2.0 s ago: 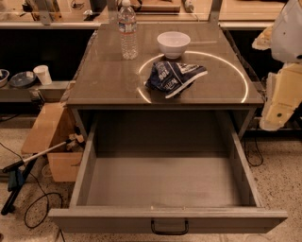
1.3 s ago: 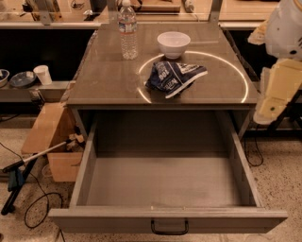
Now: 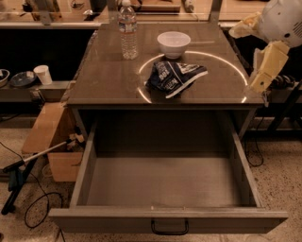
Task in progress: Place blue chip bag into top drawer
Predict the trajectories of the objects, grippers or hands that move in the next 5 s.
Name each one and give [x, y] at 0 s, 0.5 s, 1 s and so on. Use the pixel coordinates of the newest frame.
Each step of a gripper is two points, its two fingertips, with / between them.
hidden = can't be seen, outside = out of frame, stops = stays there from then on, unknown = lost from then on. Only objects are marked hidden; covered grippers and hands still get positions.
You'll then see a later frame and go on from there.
blue chip bag: [173, 78] [173, 78] [173, 78] [173, 78] [173, 78] [173, 78] [173, 78] [173, 77] [172, 77] [170, 75] [167, 76]
robot gripper with yellow fingers: [248, 94]/[231, 33] [239, 86]/[223, 29] [228, 86]/[213, 29] [213, 88]/[198, 32] [195, 88]/[180, 34] [194, 91]/[180, 36] [193, 97]/[180, 45] [187, 96]/[176, 49] [181, 95]/[171, 53] [173, 91]/[169, 56] [170, 82]/[171, 60]

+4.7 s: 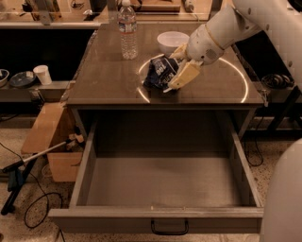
blue chip bag: [168, 74] [167, 77] [167, 78] [166, 77] [171, 80] [178, 86] [184, 97] [187, 112] [184, 120] [181, 123] [178, 126]
robot gripper with yellow fingers: [170, 86]/[170, 58] [170, 80]/[172, 61] [169, 78]/[173, 62] [169, 78]/[172, 61] [174, 81]/[177, 64] [182, 86]/[186, 69] [189, 97]/[193, 80] [193, 113]/[196, 95] [189, 120]/[193, 103] [185, 123]/[189, 107] [182, 126]/[185, 111]

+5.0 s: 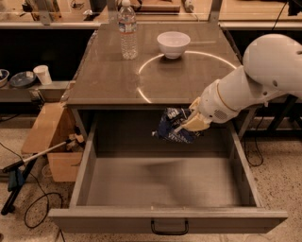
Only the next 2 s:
blue chip bag: [178, 126] [179, 135] [179, 145] [187, 160] [210, 183]
robot gripper with yellow fingers: [182, 126]/[185, 111] [181, 136]/[185, 121] [181, 145]/[184, 131] [180, 156]/[184, 136] [179, 167]/[184, 132]

